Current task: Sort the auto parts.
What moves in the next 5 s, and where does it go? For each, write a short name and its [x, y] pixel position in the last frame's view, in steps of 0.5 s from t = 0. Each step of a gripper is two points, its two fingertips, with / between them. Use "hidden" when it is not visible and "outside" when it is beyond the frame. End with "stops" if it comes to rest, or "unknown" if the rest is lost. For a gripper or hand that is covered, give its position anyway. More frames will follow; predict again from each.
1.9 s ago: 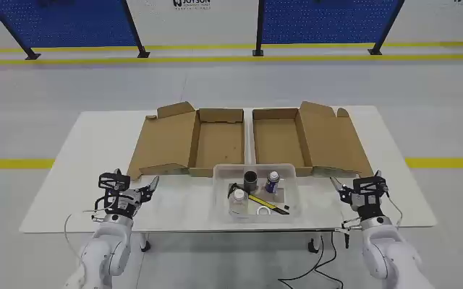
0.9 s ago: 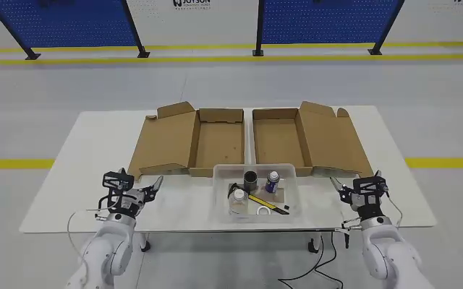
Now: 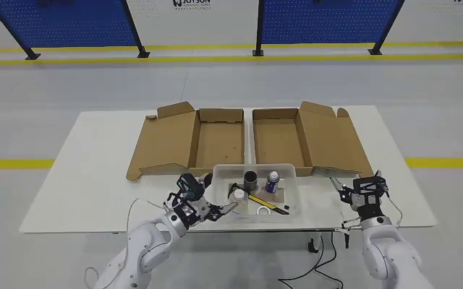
clear plastic bottle with white cap: [239, 203] [239, 203] [239, 203] [239, 203] [240, 200] [243, 195] [243, 190] [241, 182] [240, 181] [233, 150] [228, 137]
robot's left gripper: [207, 173]/[237, 206] [218, 179]/[246, 213] [225, 181]/[252, 212] [229, 182]/[256, 212] [233, 181]/[256, 206] [240, 183]/[255, 199] [237, 173]/[253, 189] [235, 165]/[253, 184] [232, 165]/[249, 184] [226, 136]/[245, 152] [217, 125]/[237, 136]

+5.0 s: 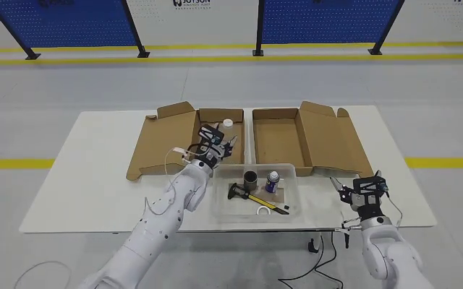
clear plastic bottle with white cap: [228, 137] [218, 138] [212, 141] stops
robot's left gripper: [217, 125]/[237, 136] [207, 126]/[226, 135] [203, 128]/[221, 136] [193, 125]/[226, 138] [195, 112]/[231, 126] [227, 133]/[260, 160] [252, 161]/[281, 194] [255, 163]/[282, 192] [257, 163]/[283, 191] [262, 164]/[287, 191] [266, 166]/[291, 195]

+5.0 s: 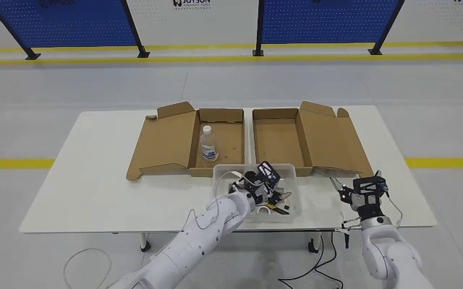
blue spray can: [272, 183] [272, 183] [272, 183] [273, 183] [273, 184] [274, 182] [271, 176] [259, 181] [244, 180] [226, 169] [211, 161]
robot's left gripper: [266, 166]/[291, 195] [266, 166]/[290, 194] [267, 167]/[288, 191] [269, 169]/[285, 187] [272, 171]/[283, 183] [273, 168]/[284, 181] [271, 162]/[283, 176] [261, 166]/[272, 181] [242, 170]/[254, 184] [219, 150]/[234, 161] [202, 143]/[216, 152]

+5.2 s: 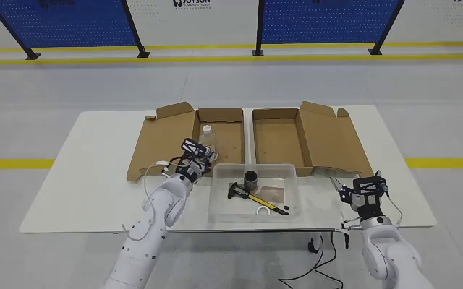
robot's left gripper: [200, 145]/[214, 153] [197, 143]/[211, 150] [199, 146]/[213, 152] [198, 146]/[211, 153] [196, 146]/[211, 153] [189, 143]/[216, 155] [175, 134]/[211, 146] [141, 136]/[184, 147] [112, 152]/[158, 163] stops
robot's right gripper: [331, 177]/[377, 171] [331, 177]/[377, 171] [331, 177]/[377, 171] [331, 177]/[377, 171] [331, 177]/[377, 171] [331, 177]/[377, 171] [331, 177]/[377, 171] [331, 177]/[377, 171] [331, 177]/[377, 171] [322, 175]/[368, 166] [289, 158]/[333, 150]

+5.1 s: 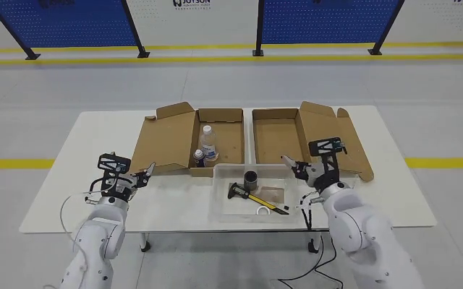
robot's right gripper: [282, 157]/[325, 150] [256, 176]/[294, 174] [251, 180]/[287, 183] [243, 173]/[280, 177] [238, 173]/[275, 177] [238, 174]/[274, 177] [244, 165]/[284, 168] [248, 172]/[285, 173] [250, 177]/[278, 177] [253, 178]/[277, 178] [249, 176]/[273, 177]

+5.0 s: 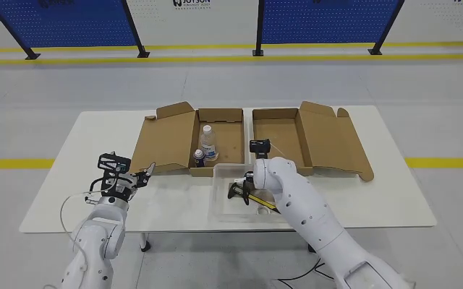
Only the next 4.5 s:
dark metal cylinder: [250, 181] [251, 181] [252, 181] [255, 177] [258, 174] [260, 170] [265, 165] [264, 152] [257, 137] [249, 131]
robot's right gripper: [249, 176]/[273, 177] [252, 179]/[268, 180] [261, 184]/[261, 184] [261, 178]/[262, 178] [263, 172]/[264, 172] [257, 178]/[257, 178] [266, 170]/[266, 171] [271, 153]/[272, 153] [263, 136]/[264, 136] [253, 128]/[254, 128]

